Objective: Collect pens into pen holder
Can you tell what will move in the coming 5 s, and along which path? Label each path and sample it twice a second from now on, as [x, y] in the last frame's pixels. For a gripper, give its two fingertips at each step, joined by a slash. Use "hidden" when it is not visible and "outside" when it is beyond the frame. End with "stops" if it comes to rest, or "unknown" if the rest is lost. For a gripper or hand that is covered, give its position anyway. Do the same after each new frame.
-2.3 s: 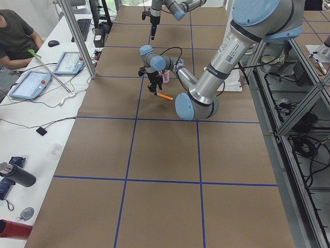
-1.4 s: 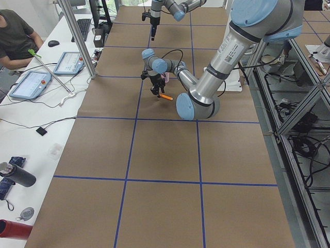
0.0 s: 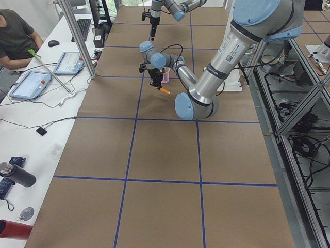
orange highlighter pen: [162, 89] [157, 78] [152, 67] [150, 57] [154, 58] [158, 58] [160, 61] [162, 65] [162, 69] [162, 73] [162, 73]
robot's left gripper: [159, 90]/[161, 88] [155, 75]/[156, 74] [149, 65]/[150, 64] [148, 57]/[149, 56] [152, 59]/[153, 57] [159, 58]/[160, 57] [161, 61]/[162, 59] [161, 63]/[162, 61] [160, 65]/[163, 62] [159, 69]/[163, 60] [150, 85]/[154, 74]

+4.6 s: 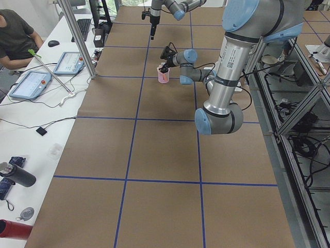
robot's left gripper: [158, 70]/[163, 60] [147, 90]/[151, 79] [132, 127]/[138, 115] [129, 146]/[135, 133] [130, 140]/[135, 126] [126, 144]/[132, 130] [129, 147]/[135, 133] [131, 146]/[137, 131] [136, 162]/[139, 145] [135, 166]/[138, 149] [131, 167]/[135, 150]
robot's right gripper: [152, 40]/[153, 35] [150, 34]/[151, 29] [150, 20]/[151, 15] [151, 12]/[152, 8] [152, 11]/[152, 7] [152, 11]/[152, 7] [152, 11]/[152, 7] [152, 11]/[152, 7] [152, 10]/[153, 6] [153, 9]/[154, 6] [157, 7]/[158, 2]

